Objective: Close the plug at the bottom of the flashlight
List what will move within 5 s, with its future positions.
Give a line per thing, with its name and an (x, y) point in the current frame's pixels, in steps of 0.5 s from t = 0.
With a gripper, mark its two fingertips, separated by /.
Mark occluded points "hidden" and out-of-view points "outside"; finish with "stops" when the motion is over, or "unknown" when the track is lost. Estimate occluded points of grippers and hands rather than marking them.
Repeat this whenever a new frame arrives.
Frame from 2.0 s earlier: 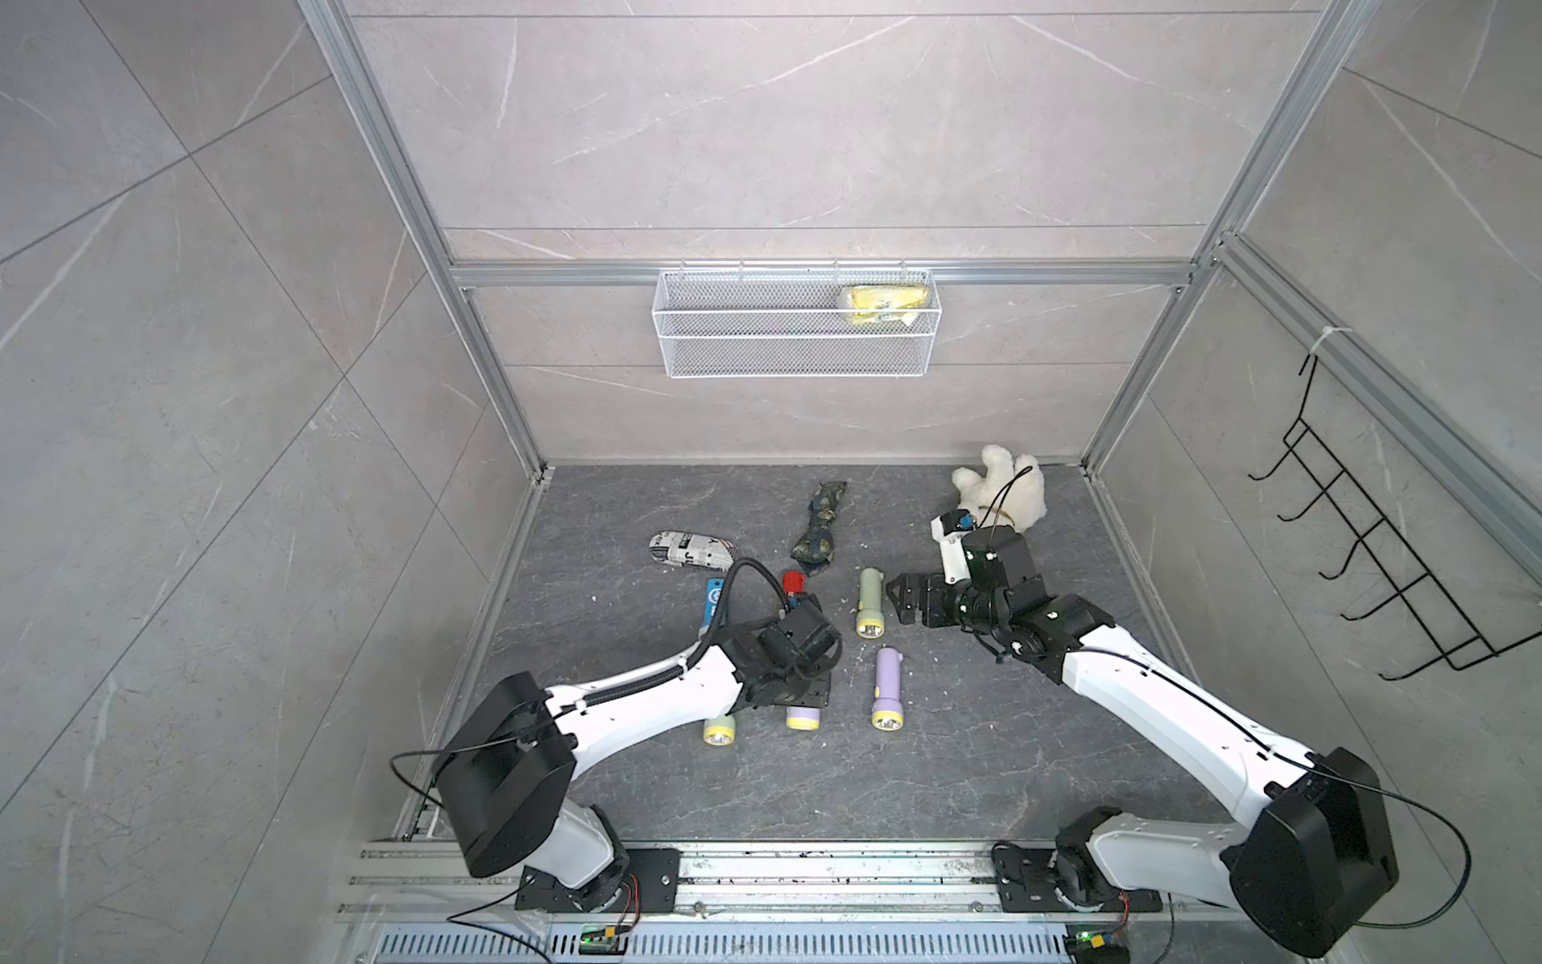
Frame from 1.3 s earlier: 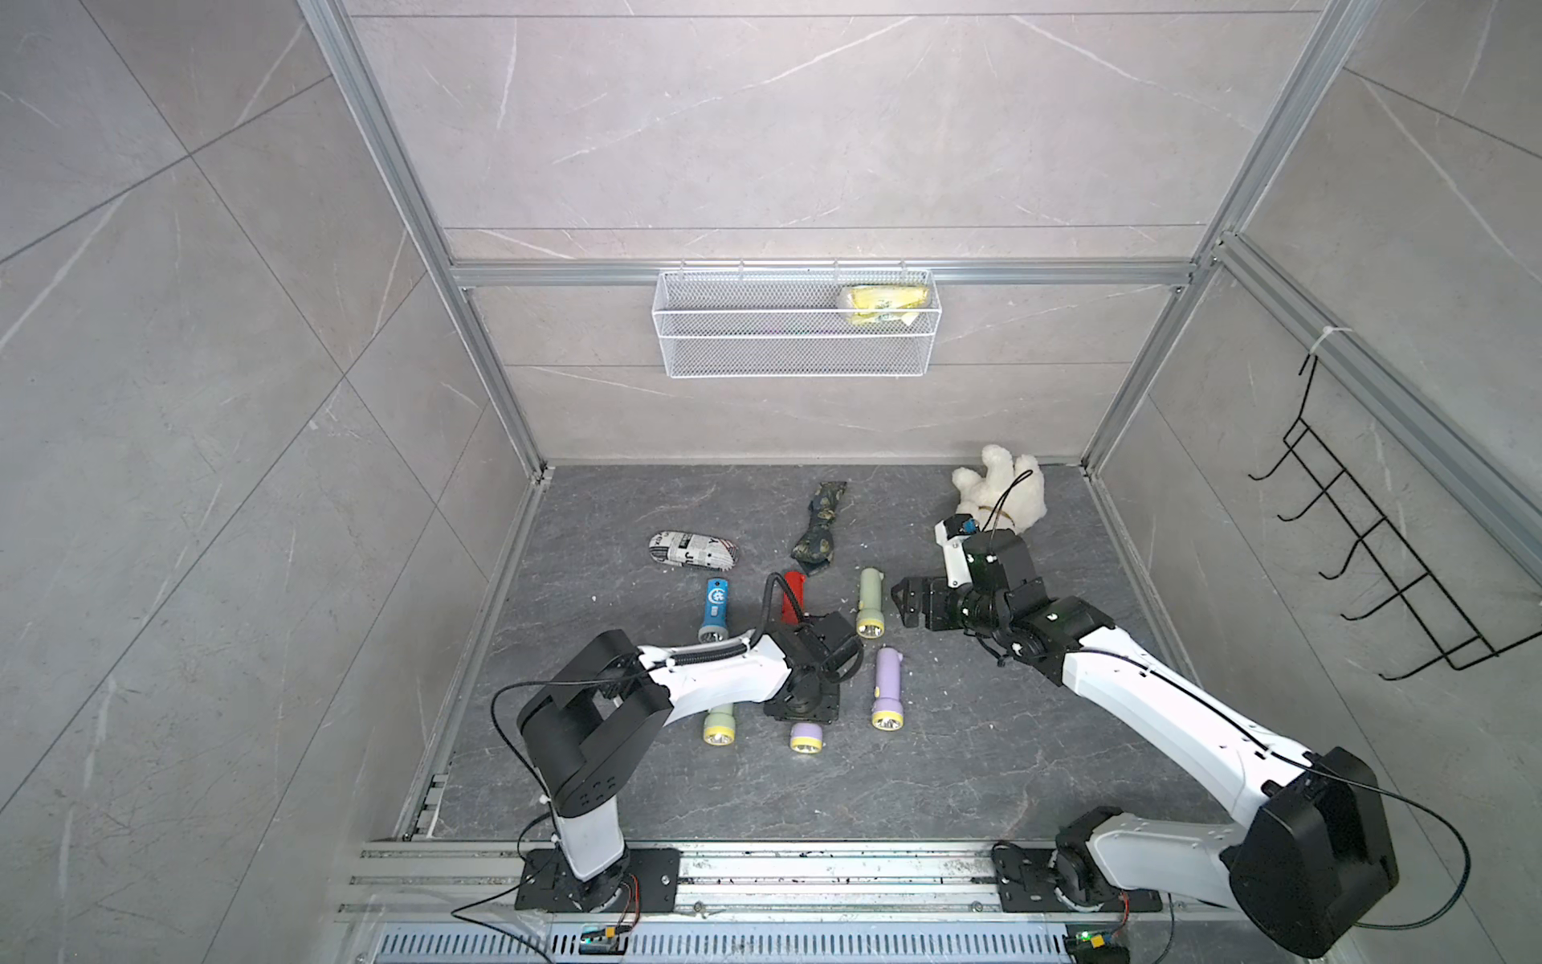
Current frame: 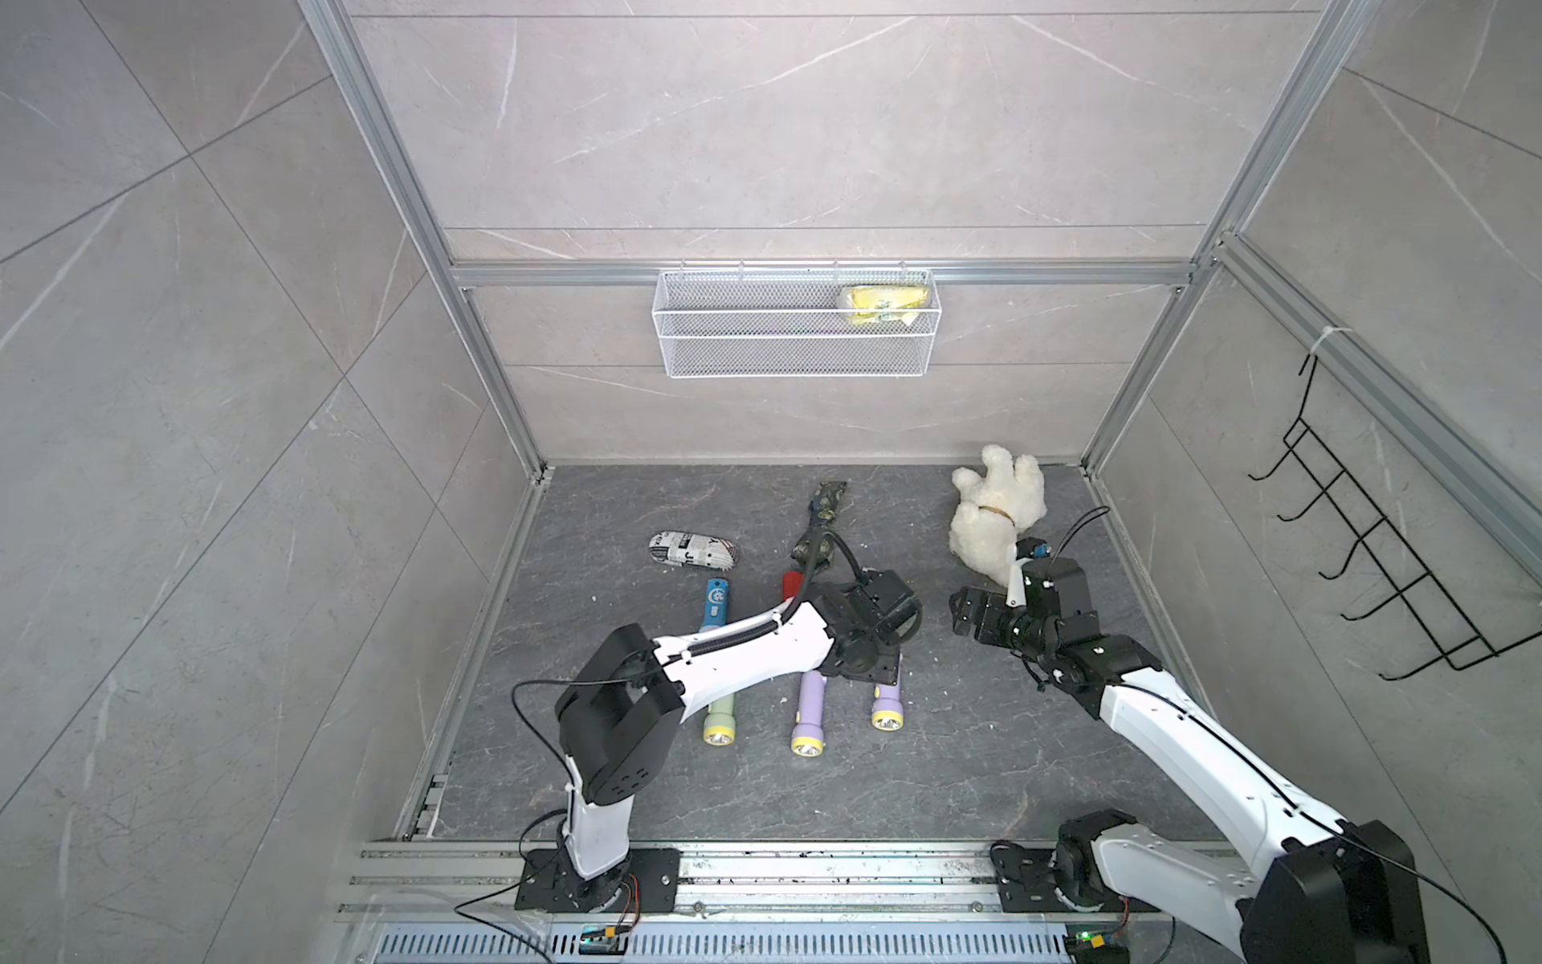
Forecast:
purple flashlight with yellow head: (887, 689) (886, 689) (884, 687) (882, 683) (883, 655) (862, 619) (839, 612) stops
robot's left gripper: (848, 663)/(886, 667) (869, 672)/(908, 680) (870, 691)/(897, 698) (875, 691)/(896, 698) (878, 644)/(898, 656) (860, 621)/(875, 638) (855, 609)/(866, 629) stops
robot's right gripper: (952, 599)/(1008, 611) (961, 604)/(1015, 618) (960, 602)/(1013, 617) (960, 602)/(1012, 617) (952, 580)/(1001, 595) (922, 567)/(958, 572) (884, 566)/(895, 555) (863, 584)/(865, 571) (858, 589)/(859, 576) stops

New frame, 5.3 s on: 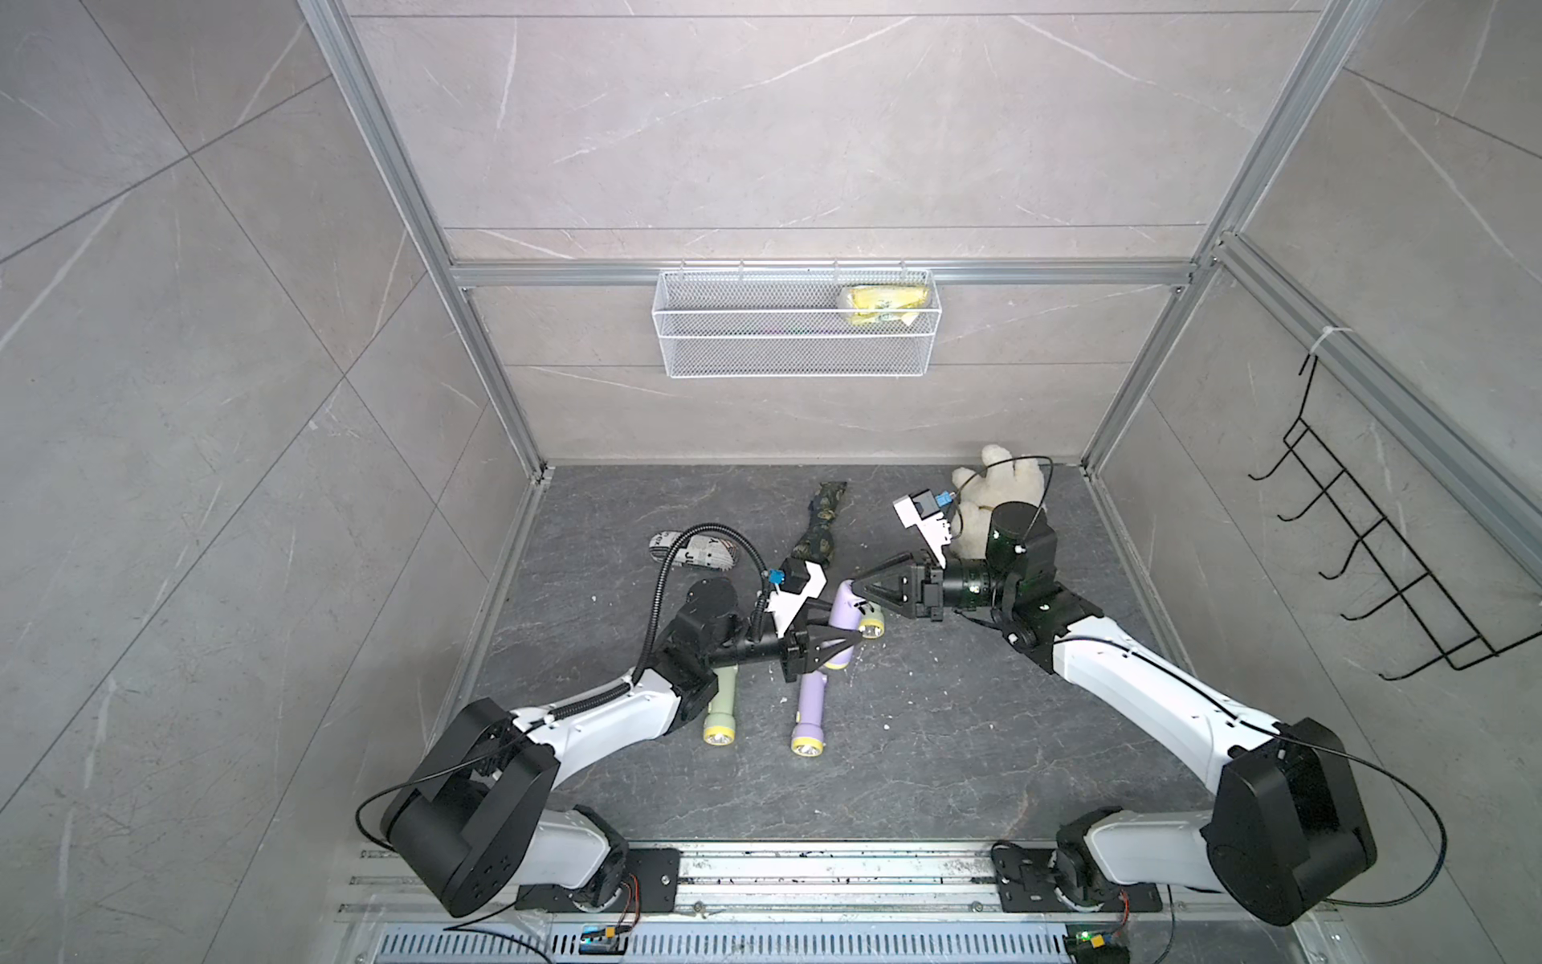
purple flashlight with yellow head: (841, 624) (836, 629) (831, 636) (833, 638) (836, 629) (842, 605) (847, 571) (864, 615) (877, 688) (880, 704) (884, 706)
robot's left gripper: (853, 617)/(861, 637) (847, 621)/(855, 641) (842, 624)/(850, 645) (842, 629)/(850, 651) (844, 625)/(852, 647) (854, 596)/(862, 621) (857, 555)/(872, 571) (849, 605)/(871, 611) (873, 692)/(895, 696) (872, 708)/(894, 710) (869, 706)/(901, 710)
robot's right gripper: (852, 588)/(852, 581) (844, 594)/(844, 586) (835, 596)/(834, 590) (834, 593)/(834, 592) (836, 586)/(837, 582) (853, 582)/(863, 576) (890, 582)/(916, 580) (932, 575)/(986, 578) (958, 581)/(1018, 589) stops

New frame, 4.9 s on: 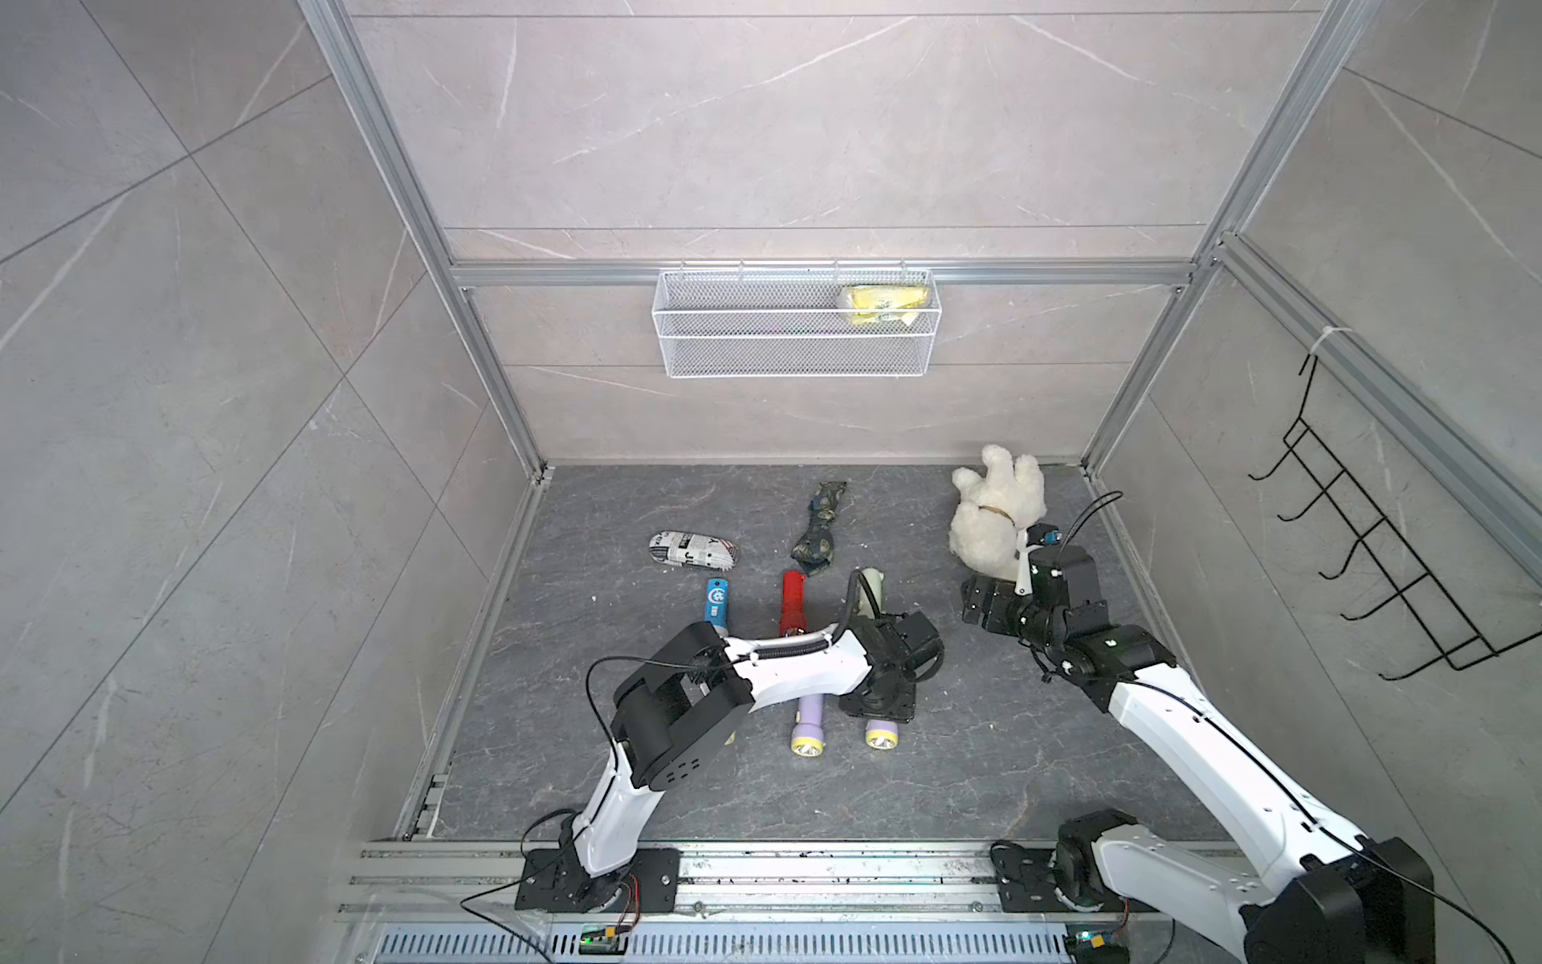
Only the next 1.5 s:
robot's left gripper: (871, 708)/(897, 711) (853, 677)/(914, 686) (670, 552)/(732, 552) (595, 626)/(654, 623)
robot's right gripper: (965, 587)/(1022, 598) (979, 581)/(1041, 592) (987, 609)/(1048, 614) (983, 585)/(1045, 591)

